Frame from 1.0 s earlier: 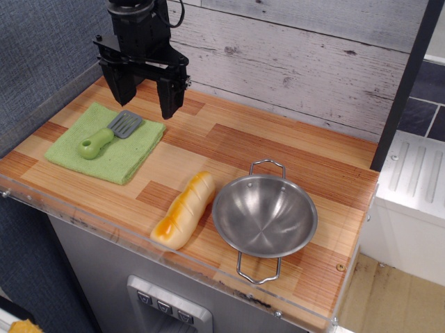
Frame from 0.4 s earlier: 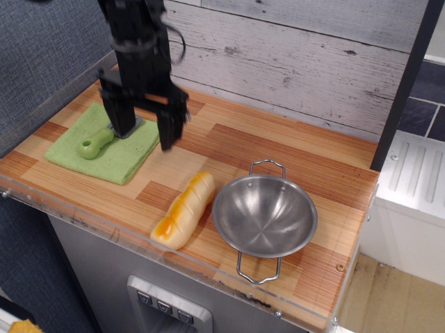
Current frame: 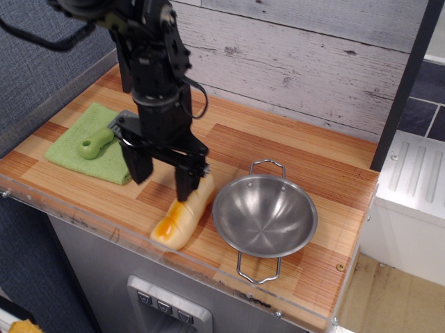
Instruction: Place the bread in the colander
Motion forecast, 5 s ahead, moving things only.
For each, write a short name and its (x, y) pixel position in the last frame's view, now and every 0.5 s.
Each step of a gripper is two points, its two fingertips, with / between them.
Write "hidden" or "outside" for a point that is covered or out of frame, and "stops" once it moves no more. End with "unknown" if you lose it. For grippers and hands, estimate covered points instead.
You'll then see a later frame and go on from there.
toy bread loaf: (184, 211) (184, 211) (184, 211) (179, 201) (171, 163) (240, 162) (268, 187) (264, 193) (261, 198) stops
steel colander with two handles: (265, 216) (267, 217) (274, 218) (275, 218) (275, 218) (275, 218) (275, 218) (267, 218) (260, 218) stops
black robot gripper: (140, 182)/(184, 200) (153, 195)/(197, 214) (156, 210)/(200, 231) (159, 205)/(194, 222) (153, 169)/(189, 185) (221, 166)/(259, 185) (249, 191)/(286, 214) (242, 191)/(283, 215) (234, 191)/(280, 217) (200, 125)/(251, 143) (169, 80)/(216, 92)

